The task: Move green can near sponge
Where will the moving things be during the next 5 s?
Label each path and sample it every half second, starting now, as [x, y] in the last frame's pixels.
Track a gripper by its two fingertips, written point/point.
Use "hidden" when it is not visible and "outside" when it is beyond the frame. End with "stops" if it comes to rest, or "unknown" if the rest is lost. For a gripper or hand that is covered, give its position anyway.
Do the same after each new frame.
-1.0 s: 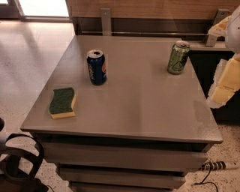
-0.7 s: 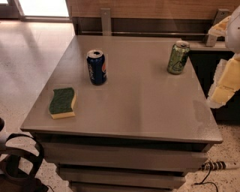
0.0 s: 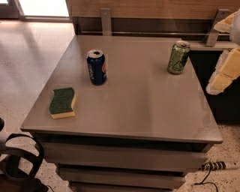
white gripper with yellow fingers: [210, 91]/[215, 27] [210, 78]/[226, 25] [211, 67]/[236, 23] [201, 62]/[227, 27] [189, 61]/[214, 32] [183, 65]/[208, 39] [178, 68]/[204, 45] [175, 66]/[199, 43] [171, 64]/[195, 42] [171, 61]/[191, 43] [170, 58]/[187, 45]

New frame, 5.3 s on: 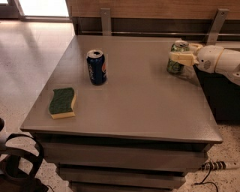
green soda can: [178, 57] [174, 59] [170, 61] [161, 66] [145, 78] [131, 81] [118, 84] [110, 88] [106, 92] stops
white gripper with yellow fingers: [170, 56]/[185, 46] [166, 57]/[181, 47] [162, 59]/[177, 49] [153, 65]/[169, 54] [136, 78]/[151, 66] [120, 83]/[135, 67] [107, 87]/[121, 68] [99, 91]/[111, 71] [95, 95]/[106, 74] stops

